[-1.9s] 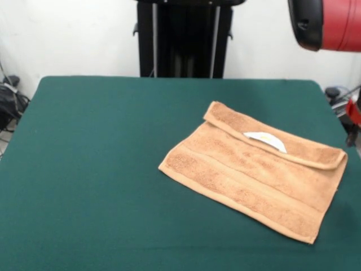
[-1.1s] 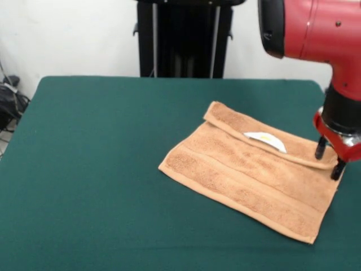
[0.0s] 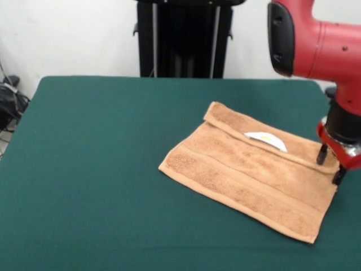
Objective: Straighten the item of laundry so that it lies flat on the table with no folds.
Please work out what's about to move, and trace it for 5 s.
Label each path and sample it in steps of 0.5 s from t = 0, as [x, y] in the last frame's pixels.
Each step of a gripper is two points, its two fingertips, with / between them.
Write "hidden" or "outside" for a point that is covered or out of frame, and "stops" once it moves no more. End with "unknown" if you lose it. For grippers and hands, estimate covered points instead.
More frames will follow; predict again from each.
gripper: [334, 181]/[321, 166] [316, 155]/[306, 140] [309, 159]/[299, 144] [318, 165]/[308, 151] [313, 171]/[303, 157] [310, 174]/[300, 160] [313, 178]/[303, 163] [314, 178]/[303, 164] [314, 178]/[304, 163] [323, 182]/[312, 167] [333, 189]/[320, 173]

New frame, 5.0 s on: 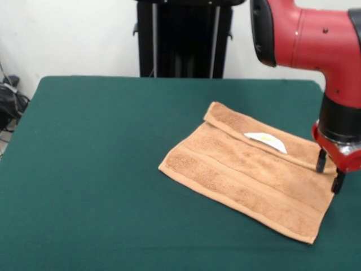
gripper: [335, 194]/[322, 178] [341, 198]/[327, 183] [352, 184]/[338, 169] outside/[351, 160] [356, 183]/[340, 166] [351, 182]/[337, 167] [349, 174]/[334, 158] [334, 161]/[321, 146] [317, 169]/[305, 155] [319, 174]/[307, 160] [321, 174]/[309, 160]

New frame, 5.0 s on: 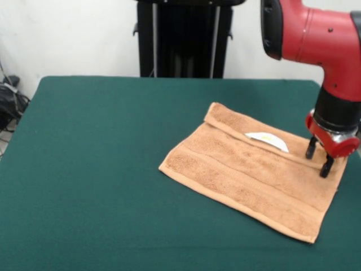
gripper: [321, 174]/[309, 160] [320, 174]/[309, 160] [310, 169]/[310, 169] [315, 182]/[315, 182] [315, 185]/[315, 185] [327, 189]/[315, 176] [330, 189]/[317, 175] [332, 192]/[319, 179] [338, 191]/[325, 178] [353, 181]/[338, 168] outside/[349, 162]

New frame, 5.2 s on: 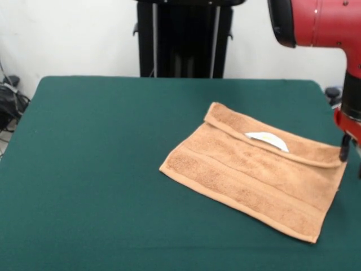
gripper: outside/[345, 163] [356, 177]/[341, 163] [359, 170]/[344, 157] [344, 169]/[331, 157] [316, 163]/[305, 152] [329, 158]/[317, 146] [335, 158]/[322, 147] [333, 159]/[320, 148] [334, 162]/[321, 150] [355, 154]/[340, 144] outside

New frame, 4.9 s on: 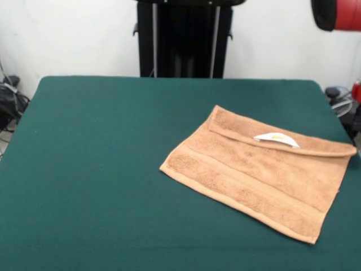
gripper: outside/[360, 128] outside outside/[347, 113] [330, 139]/[319, 129] [331, 160]/[319, 149] [331, 164]/[320, 151] [332, 168]/[321, 154] [332, 168]/[327, 162] [331, 167]/[329, 165] [329, 166]/[328, 165] [325, 180]/[313, 167]

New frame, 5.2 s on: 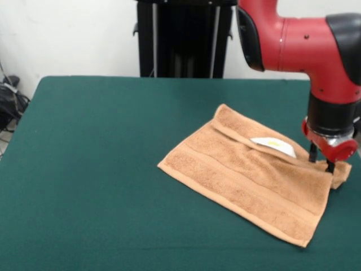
gripper: [326, 180]/[313, 167] [328, 182]/[315, 169] [330, 183]/[316, 170] [323, 176]/[322, 175] [323, 176]/[321, 175] [321, 176]/[320, 174] [314, 179]/[312, 177] [324, 191]/[311, 177] [324, 191]/[311, 177] [323, 188]/[310, 175] [278, 159]/[270, 145]

